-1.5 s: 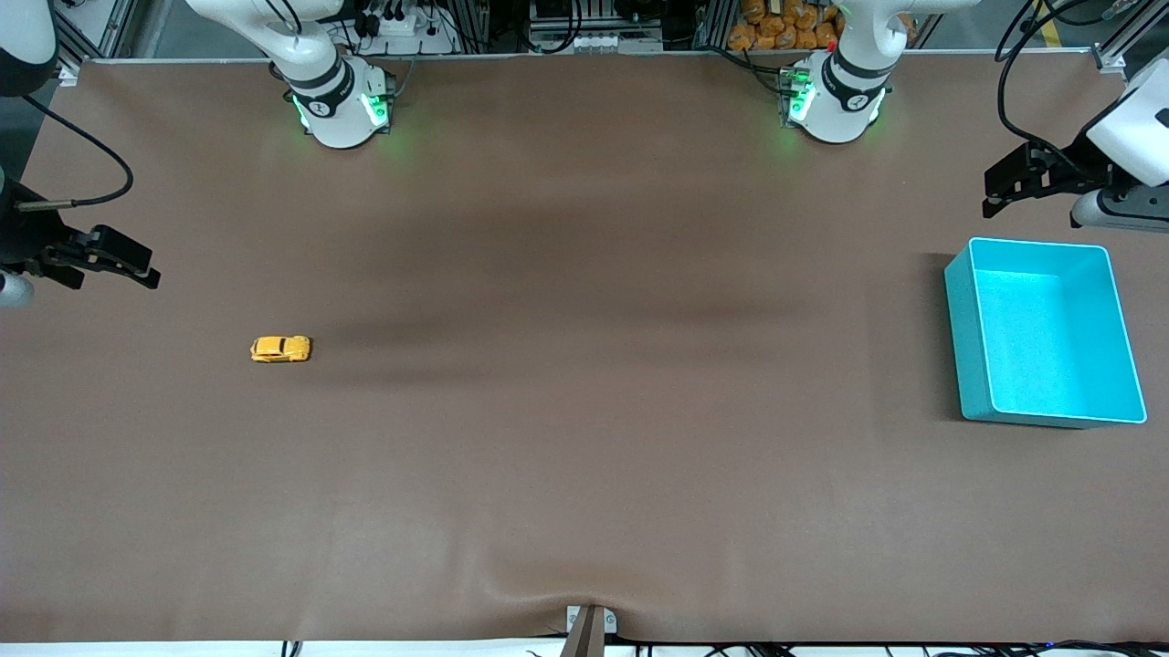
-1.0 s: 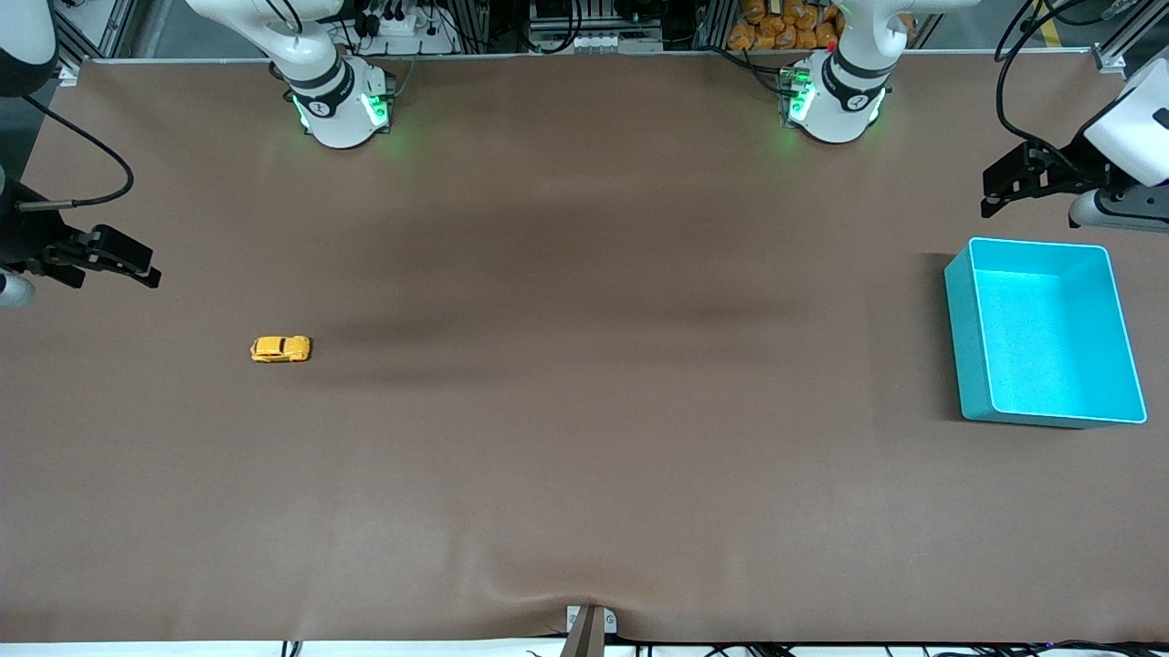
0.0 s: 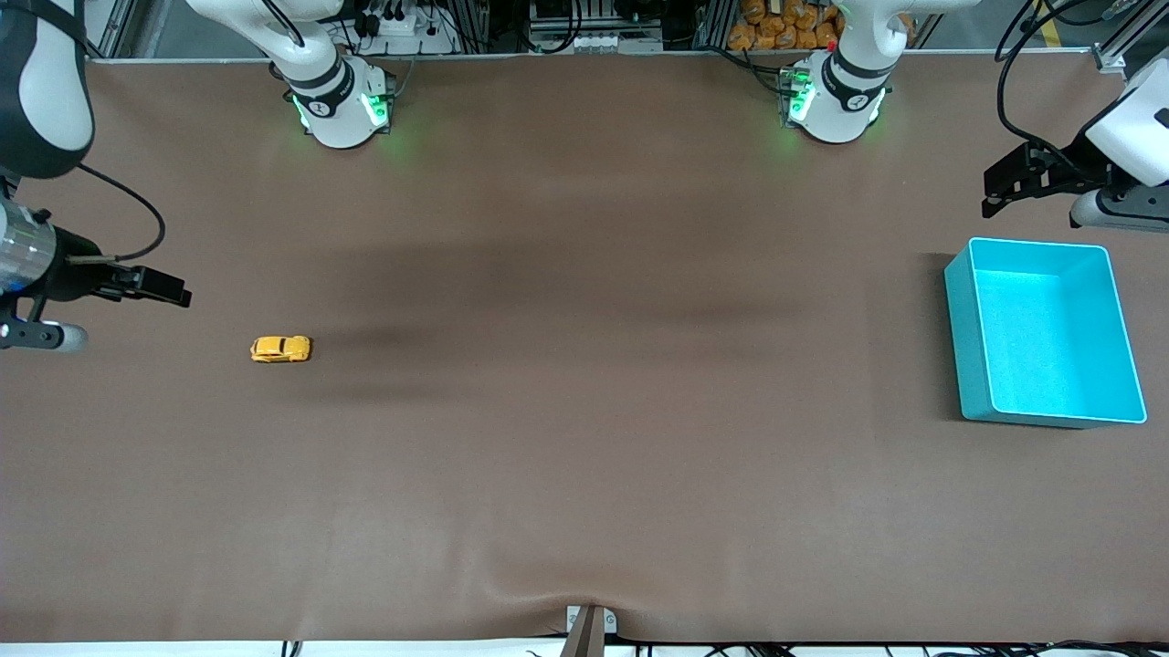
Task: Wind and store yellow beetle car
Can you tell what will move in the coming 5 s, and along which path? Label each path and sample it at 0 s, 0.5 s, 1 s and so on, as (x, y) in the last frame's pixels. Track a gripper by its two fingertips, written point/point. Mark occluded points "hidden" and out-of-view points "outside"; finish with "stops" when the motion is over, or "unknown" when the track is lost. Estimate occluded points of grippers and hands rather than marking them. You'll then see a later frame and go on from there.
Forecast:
robot's right gripper: (124, 295)/(186, 300) (145, 309)/(203, 319) (158, 324)/(209, 346) (201, 332)/(232, 373) (229, 338)/(241, 388) (263, 337)/(260, 386) (279, 328)/(273, 375) (277, 330)/(271, 370) (280, 326)/(274, 362) stops

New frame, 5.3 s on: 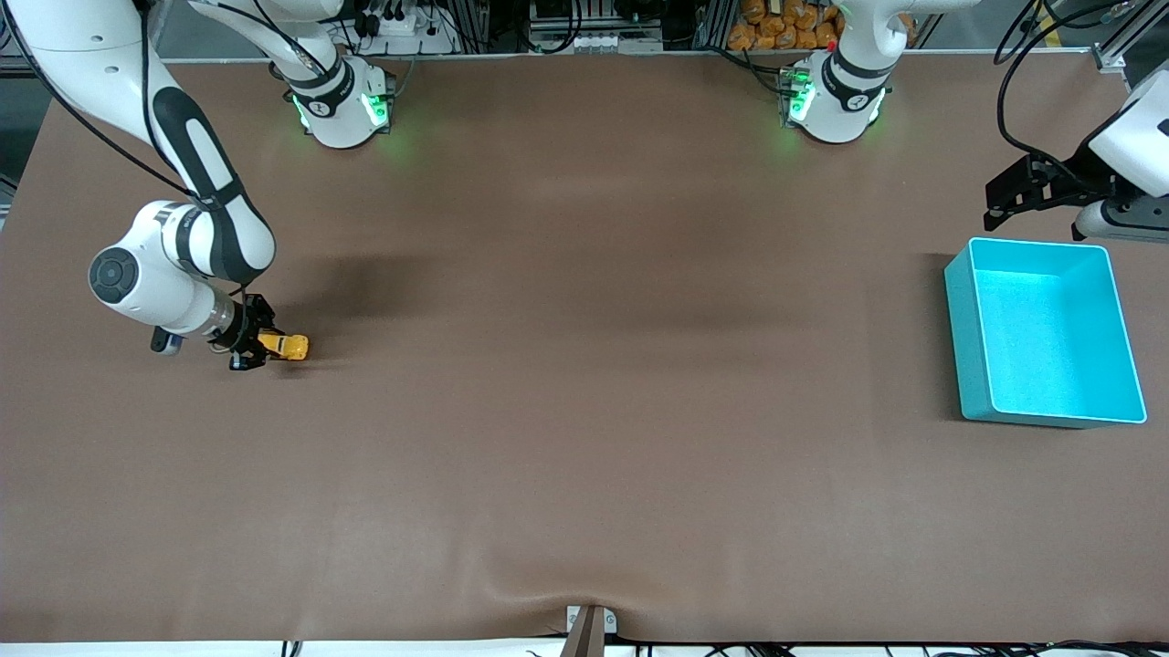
yellow beetle toy car: (280, 345) (272, 345) (260, 345) (240, 345) (222, 345) (207, 345) (212, 346) (314, 345) (506, 332) (718, 315) (836, 301)
robot's left gripper: (990, 224)/(1071, 233) (991, 227)/(1072, 236) (987, 229)/(1068, 238) (985, 232)/(1066, 241) (984, 232)/(1064, 241) (983, 234)/(1063, 244) (983, 236)/(1063, 245) (983, 237)/(1062, 246) (982, 242)/(1061, 251) (996, 251)/(1071, 251) (975, 260)/(1036, 246)
robot's right gripper: (279, 336)/(275, 354) (272, 336)/(268, 354) (257, 335)/(253, 354) (238, 336)/(235, 354) (223, 336)/(220, 354) (201, 337)/(198, 355) (199, 334)/(194, 362) (133, 319)/(125, 372) (138, 318)/(135, 373) (109, 306)/(126, 362) (106, 303)/(147, 344)

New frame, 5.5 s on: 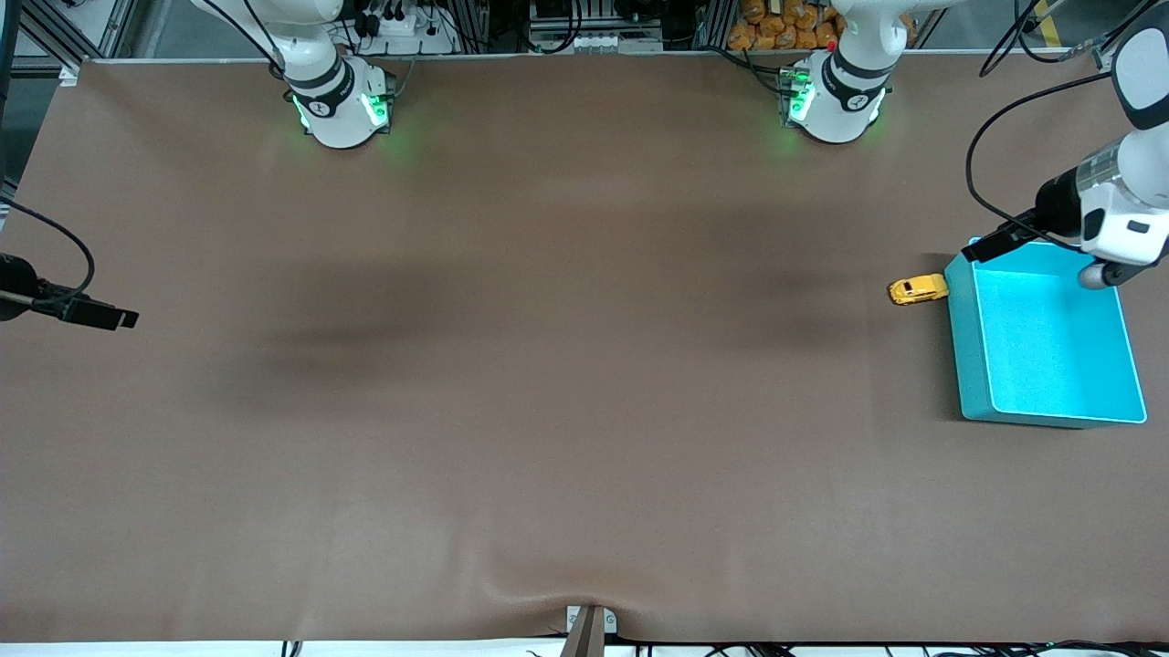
yellow beetle toy car: (919, 288) (919, 288) (919, 288) (919, 288) (919, 288) (917, 289) (914, 290) (905, 302) (905, 335) (957, 357) (1039, 351)
robot's left gripper: (967, 256)/(1014, 227) (974, 273)/(1002, 232) (949, 300)/(963, 253) (924, 307)/(931, 261) (931, 302)/(932, 258) (921, 307)/(923, 263) (918, 299)/(918, 277) (900, 312)/(900, 290) (904, 350)/(906, 327) (956, 372)/(963, 350) (1033, 354)/(1048, 337)
robot's right gripper: (82, 298)/(134, 320) (70, 282)/(131, 290) (69, 248)/(137, 246) (36, 241)/(109, 241) stops

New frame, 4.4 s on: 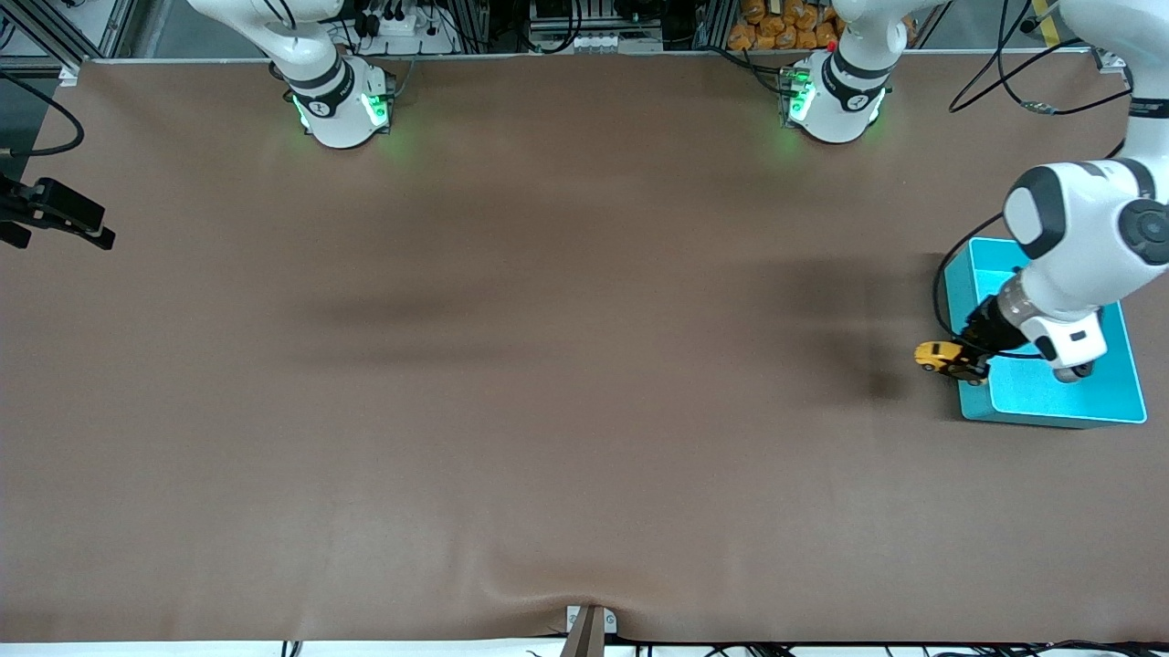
yellow beetle toy car: (944, 358) (1036, 352) (1052, 342) (1055, 334) (1039, 332) (1026, 338) stops
robot's left gripper: (947, 371)/(953, 349) (1025, 358)/(1039, 340) (1050, 342)/(1072, 333) (1041, 330)/(1066, 327) (1028, 330)/(1054, 328) (1013, 334)/(1041, 333) (1038, 355)/(1096, 354) (1049, 357)/(1118, 360) (1004, 312)/(1078, 315) (987, 258)/(1067, 259) (1005, 219)/(1086, 221)

